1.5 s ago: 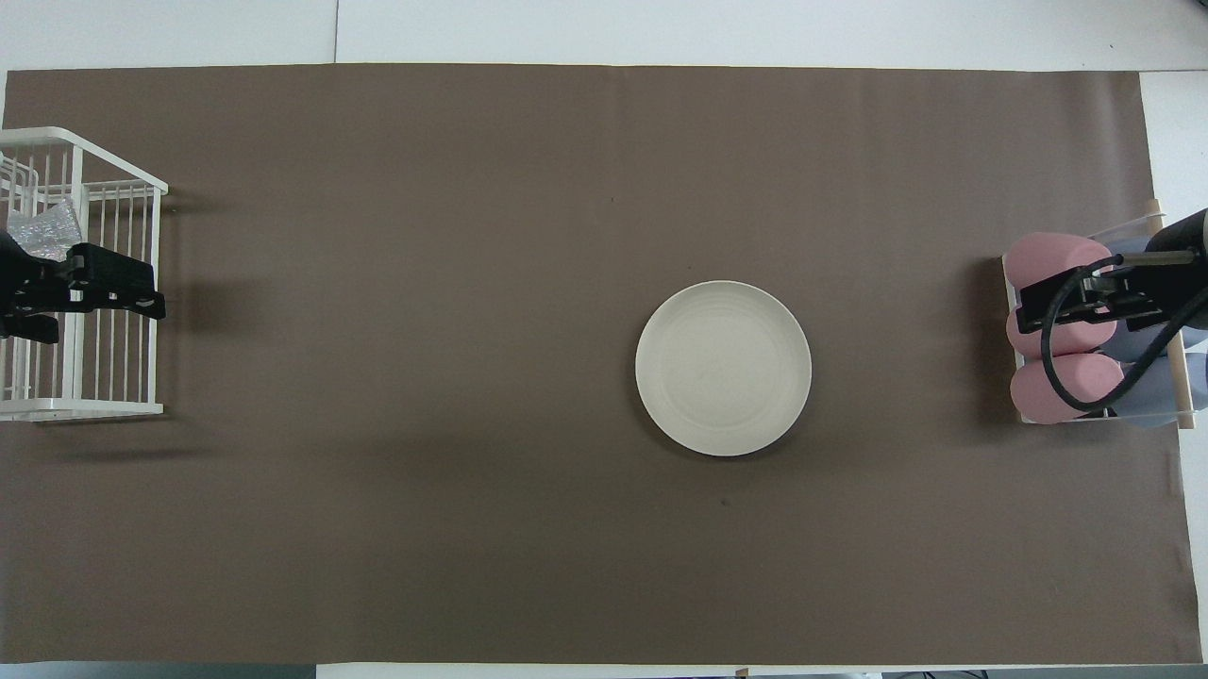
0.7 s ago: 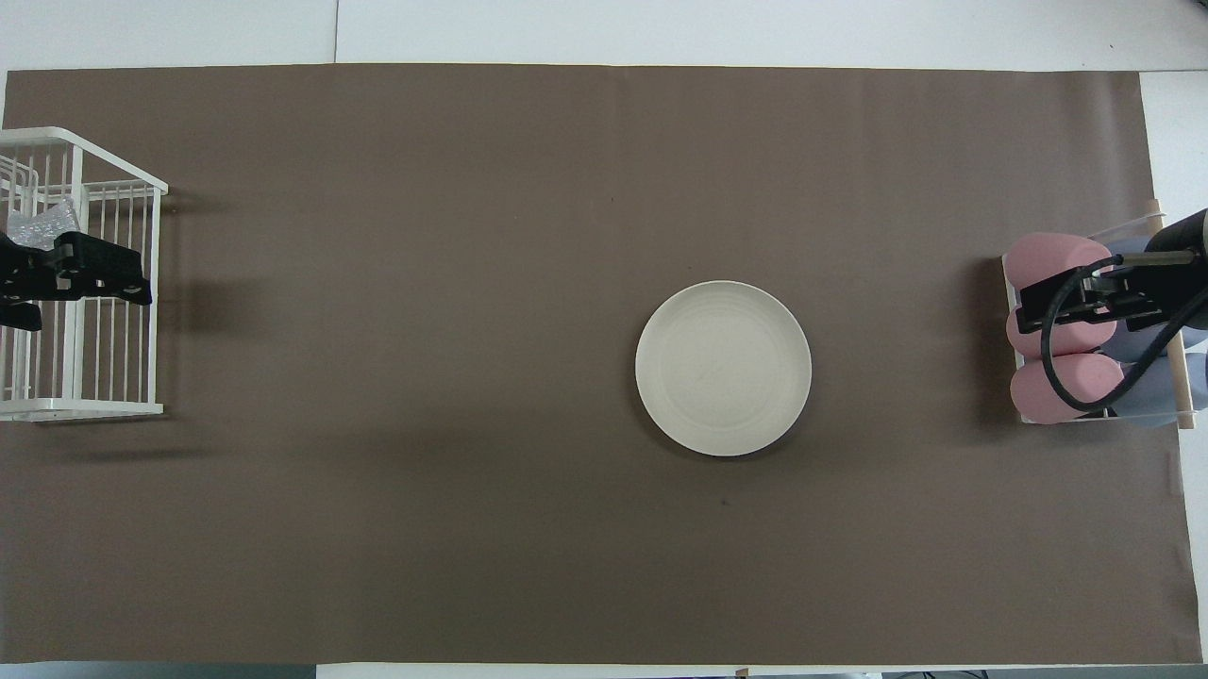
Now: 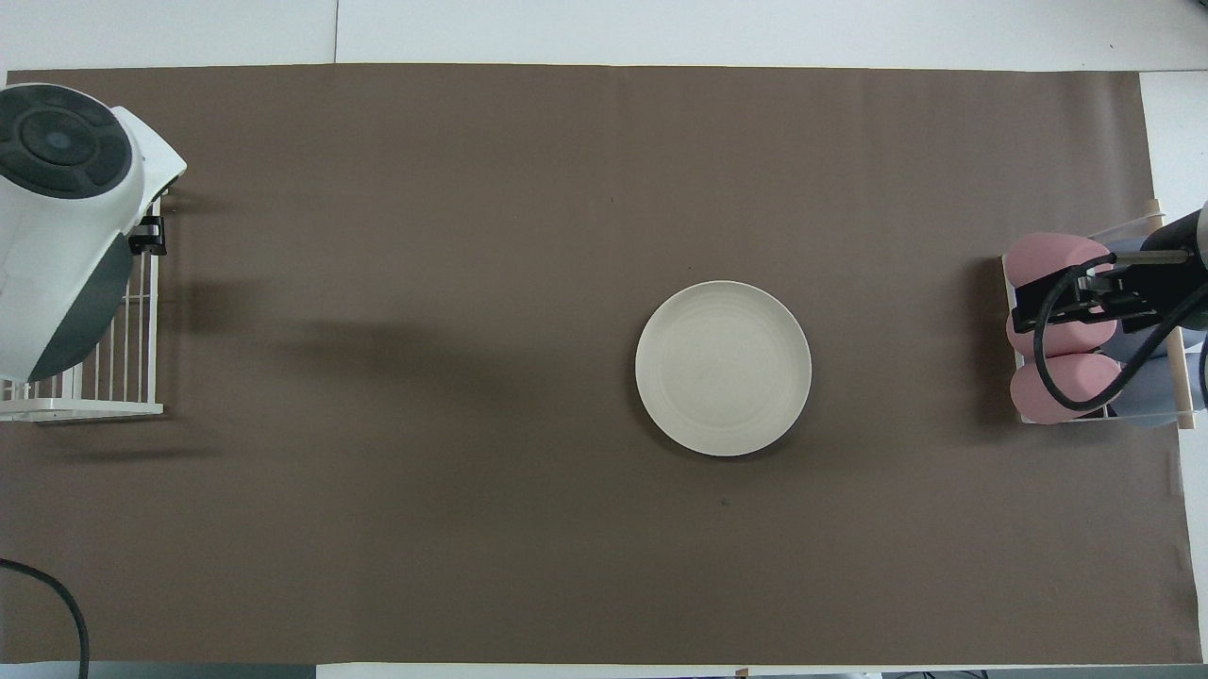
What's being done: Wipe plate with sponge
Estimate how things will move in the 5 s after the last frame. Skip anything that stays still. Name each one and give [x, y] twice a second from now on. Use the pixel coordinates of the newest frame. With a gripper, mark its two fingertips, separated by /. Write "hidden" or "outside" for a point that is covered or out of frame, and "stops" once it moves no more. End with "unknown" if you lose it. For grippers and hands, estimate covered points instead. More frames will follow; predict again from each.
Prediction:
silver mesh sponge: hidden hidden hidden hidden hidden [325, 286] [512, 353] [605, 383] stops
robot's left gripper: [118, 246]/[6, 242] [106, 234]/[3, 226] [80, 233]/[29, 230] [27, 214]/[21, 214] [145, 241]/[140, 243] [308, 254]/[306, 258] [510, 342]/[510, 345] [612, 369]/[612, 371] [576, 355]/[576, 357] stops
robot's right gripper: [1123, 319]/[1019, 320] [1069, 332]/[965, 322] [1042, 349]/[939, 316] [1036, 361]/[943, 305] [994, 377]/[920, 299] [879, 401]/[833, 305] [805, 429]/[761, 332] [705, 456]/[684, 355] [667, 448]/[650, 354] [636, 440]/[620, 347] [629, 448]/[609, 358]

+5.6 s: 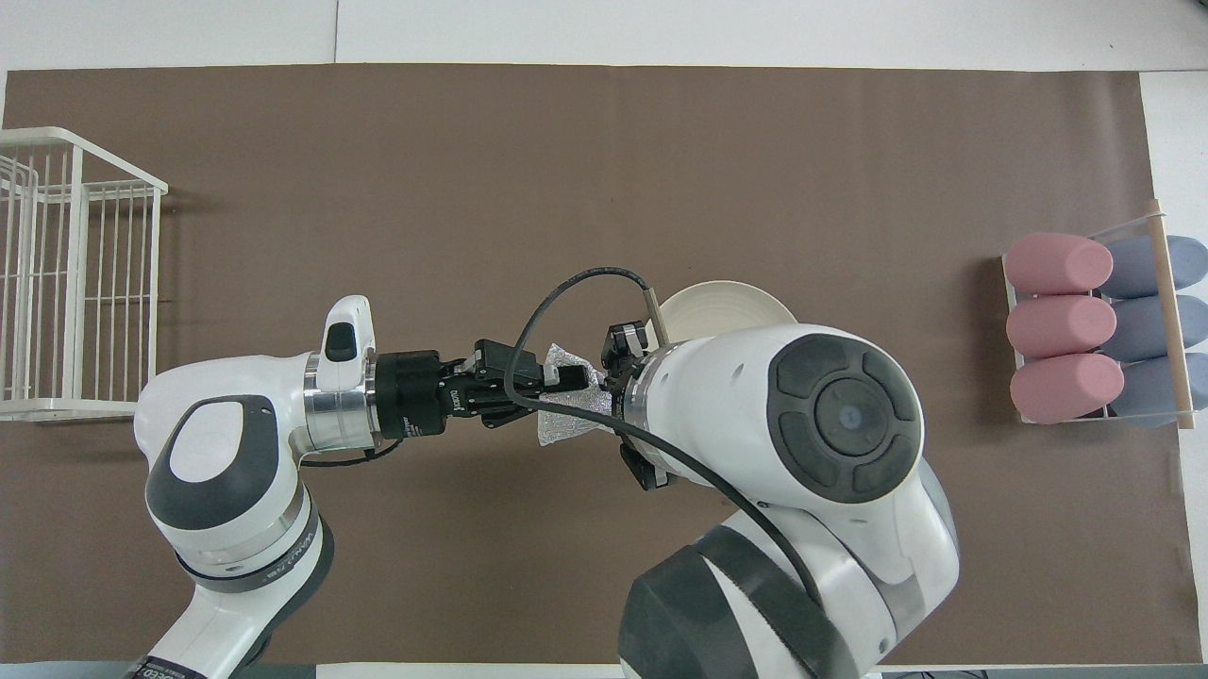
silver mesh sponge: [593, 392] [593, 400] [591, 406] [645, 359] [660, 371] [684, 387] [734, 369] [720, 377] [683, 388] [744, 367] [693, 385]
robot's left gripper: [582, 373]/[581, 375] [581, 380]/[581, 384] [563, 366]/[555, 403] [483, 377]/[457, 402] [423, 414]/[377, 423] [403, 412]/[356, 422] [402, 410]/[355, 421] [397, 402]/[350, 417] [397, 392]/[350, 407] stops
robot's right gripper: [617, 420]/[609, 385] [609, 407]/[608, 400] [610, 409]/[609, 402] [656, 360]/[655, 354] [676, 379]/[675, 374] [700, 384]/[698, 379] [764, 359]/[762, 355] [718, 378]/[716, 373] [719, 374]/[717, 370] [762, 358]/[759, 353] [694, 386]/[692, 381]

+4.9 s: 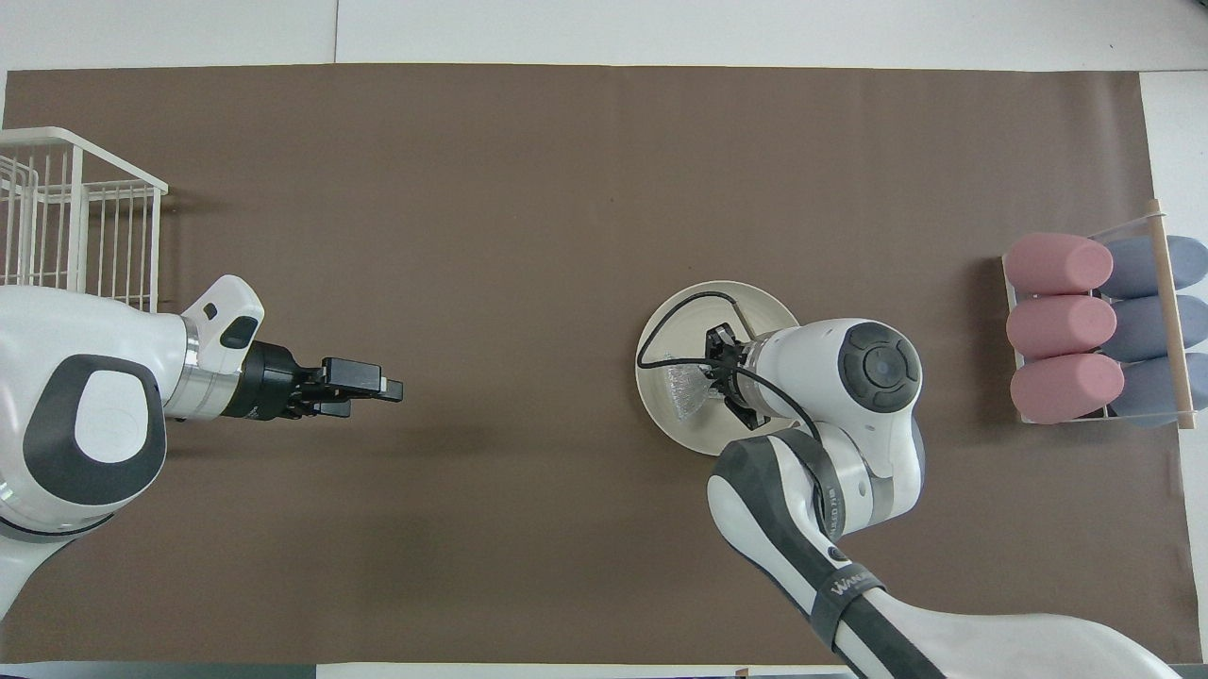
silver mesh sponge: [698, 385] [680, 386] [662, 376] [598, 353] [552, 366] [546, 368] [547, 368] [546, 367] [538, 364] [489, 356] [402, 366]
robot's left gripper: [397, 390]/[349, 406] [396, 387]/[349, 403] [395, 385]/[348, 401] [409, 363]/[377, 384] [452, 355]/[438, 377] [512, 374]/[496, 391] [524, 372]/[515, 384] [523, 373]/[523, 375] [519, 367]/[518, 369] [453, 355]/[451, 357] [373, 351]/[368, 353]
robot's right gripper: [715, 378]/[713, 374] [692, 385]/[690, 381] [664, 363]/[663, 358] [616, 346]/[615, 340] [570, 377]/[569, 370] [564, 379]/[563, 372] [569, 375]/[568, 368] [569, 375]/[568, 368] [596, 378]/[588, 343] [748, 354]/[687, 280] [955, 351]/[860, 312]

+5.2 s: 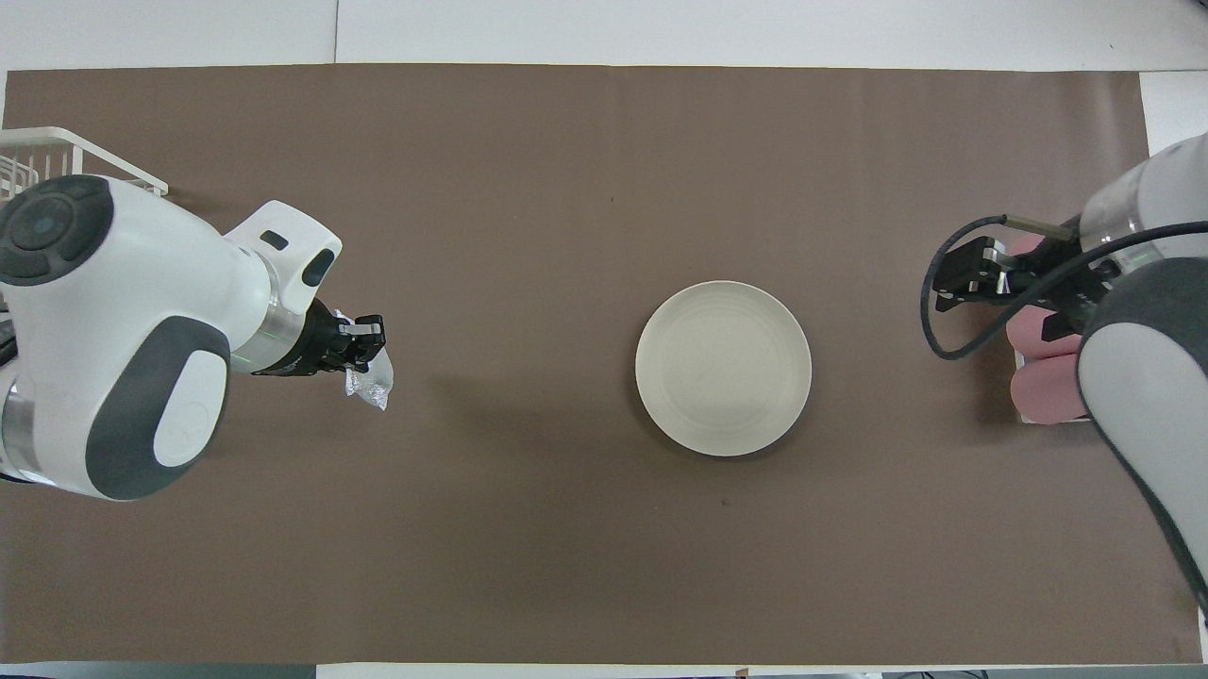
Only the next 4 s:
silver mesh sponge: [368, 373] hidden hidden [55, 262] hidden hidden hidden hidden [47, 230]
robot's left gripper: [360, 362]/[355, 363] [250, 360]/[244, 360] [124, 306]/[118, 305] [40, 255]/[34, 254] [46, 250]/[40, 249] [73, 255]/[31, 245] [123, 266]/[26, 250] [156, 260]/[48, 270] [153, 286]/[49, 310]
robot's right gripper: [1041, 327]/[942, 300] [1076, 320]/[976, 312] [1081, 309]/[983, 315] [1104, 325]/[1005, 330] [1144, 324]/[1043, 331] [1180, 320]/[1078, 324] [1183, 298]/[1081, 301] [1188, 274]/[1085, 278] [1189, 273]/[1086, 277]

